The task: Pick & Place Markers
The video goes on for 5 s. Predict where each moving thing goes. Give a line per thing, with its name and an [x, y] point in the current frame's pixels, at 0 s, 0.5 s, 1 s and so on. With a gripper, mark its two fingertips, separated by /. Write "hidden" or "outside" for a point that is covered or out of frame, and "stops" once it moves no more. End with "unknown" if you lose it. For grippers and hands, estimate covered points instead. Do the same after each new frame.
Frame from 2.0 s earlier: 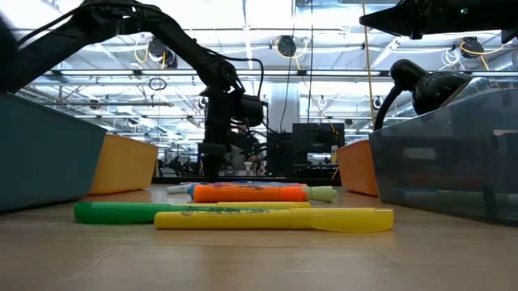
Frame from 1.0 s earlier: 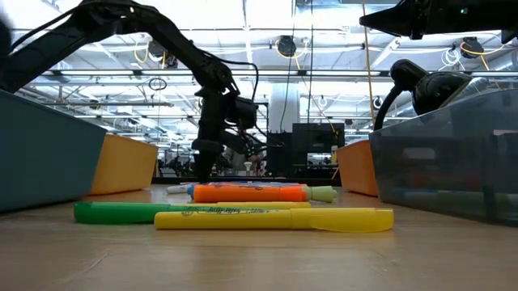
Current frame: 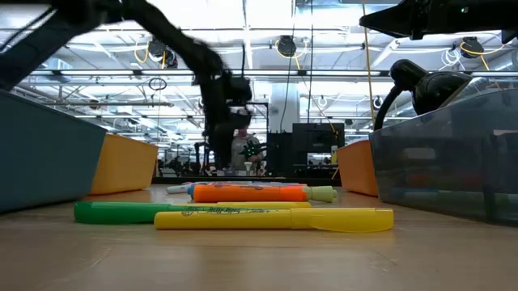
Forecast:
light green marker: hidden hidden hidden [230, 158] [252, 100] [291, 25] [294, 21] [291, 23] [307, 28] [383, 33] [467, 81]
robot's left gripper: [225, 165]/[228, 165] [217, 184]/[220, 184] [209, 194]/[210, 194] [215, 185]/[215, 185] [248, 97]/[248, 97] [289, 29]/[288, 28] [293, 22]/[292, 21] [291, 25]/[290, 24] [295, 28]/[295, 21] [280, 59]/[283, 44] [289, 43]/[294, 29]
robot's right gripper: [362, 15]/[361, 17] [362, 17]/[361, 18] [362, 17]/[361, 19] [362, 17]/[361, 19] [361, 18]/[360, 20] [331, 19]/[333, 23] outside/[310, 0] outside/[294, 0] [297, 5]/[297, 6] [382, 4]/[380, 6] [441, 64]/[438, 66]

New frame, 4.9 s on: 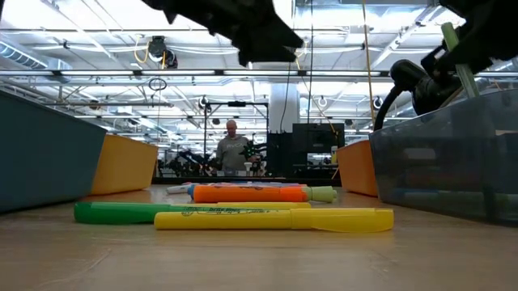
light green marker: [462, 70] [486, 125] [449, 199] stops
robot's left gripper: [292, 54]/[298, 41] [274, 35]/[278, 24] [270, 44]/[276, 34] [270, 106]/[275, 105] [285, 157]/[285, 157] [260, 174]/[260, 174] [250, 184]/[250, 184] [259, 168]/[263, 167] [263, 180]/[270, 178] [248, 185]/[252, 185] [246, 185]/[247, 186]
robot's right gripper: [440, 55]/[436, 58] [458, 60]/[438, 74] outside/[412, 4] outside outside outside stops

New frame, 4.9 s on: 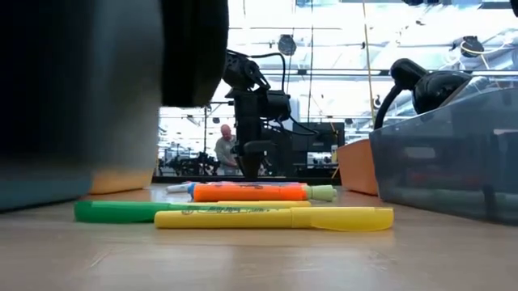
robot's left gripper: [246, 185]/[248, 186] [245, 185]/[246, 185] [250, 158]/[250, 158] [279, 148]/[282, 147] [269, 171]/[271, 171] [252, 175]/[253, 176] [265, 176]/[266, 175] [289, 64]/[288, 60] [251, 14]/[252, 9] [185, 20]/[187, 15] [180, 29]/[182, 23]
robot's right gripper: outside outside outside outside outside outside [363, 4]/[366, 7] [331, 38]/[335, 43] [286, 103]/[289, 106] [274, 163]/[276, 164] [270, 179]/[271, 181]

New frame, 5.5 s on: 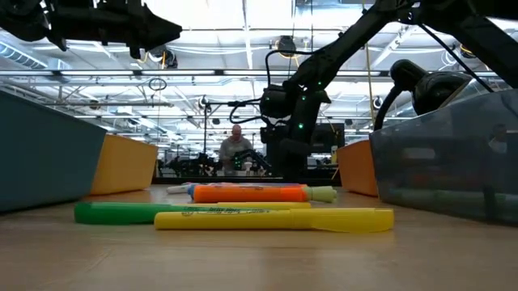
blue marker: hidden hidden [280, 153] [323, 91] [410, 82] hidden hidden hidden hidden hidden hidden
robot's left gripper: [181, 33]/[182, 28] [181, 34]/[182, 28] [181, 34]/[182, 28] [181, 34]/[182, 28] [181, 34]/[182, 28] [180, 32]/[182, 26] [181, 33]/[182, 27] [218, 76]/[221, 71] [222, 158]/[224, 160] [210, 176]/[211, 180] [214, 180]/[212, 182]
robot's right gripper: [290, 188]/[290, 187] [288, 188]/[288, 188] [281, 155]/[281, 155] [334, 77]/[334, 78] [495, 76]/[495, 77] outside [462, 43]/[458, 77] [370, 49]/[361, 69] [349, 38]/[338, 50] [348, 52]/[340, 61] [348, 55]/[341, 64]

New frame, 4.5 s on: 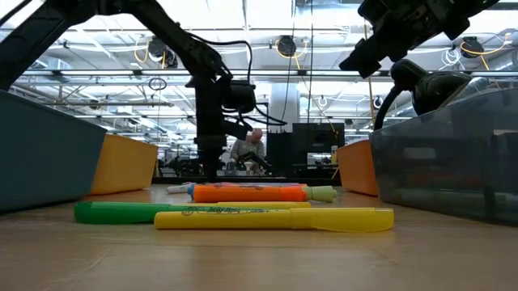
grey marker with black cap: hidden hidden hidden hidden [259, 100] [291, 53] [291, 53] [313, 54] [335, 56] hidden hidden
robot's left gripper: [210, 176]/[211, 180] [214, 180]/[212, 182] [210, 196]/[208, 197] [210, 184]/[210, 184] [256, 102]/[256, 102] [287, 58]/[287, 58] [288, 58]/[288, 57] [293, 53]/[293, 51] [280, 42]/[285, 38] [250, 23]/[251, 8] [212, 2]/outside
robot's right gripper: [348, 52]/[340, 61] [348, 55]/[341, 64] [349, 55]/[341, 64] [348, 56]/[341, 64] [327, 69]/[327, 72] [302, 35]/[305, 39] [284, 34]/[286, 38] [295, 33]/[295, 34] [319, 37]/[318, 38] [437, 33]/[434, 37] [455, 57]/[451, 61]

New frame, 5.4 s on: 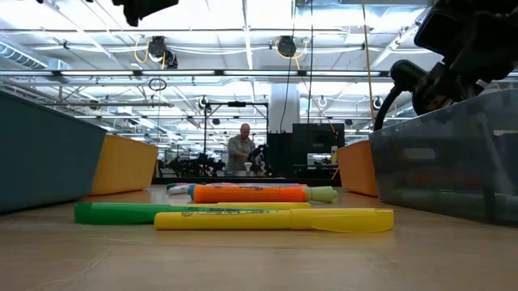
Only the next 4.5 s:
robot's right gripper: [445, 62]/[431, 80] outside outside outside outside outside outside outside outside outside

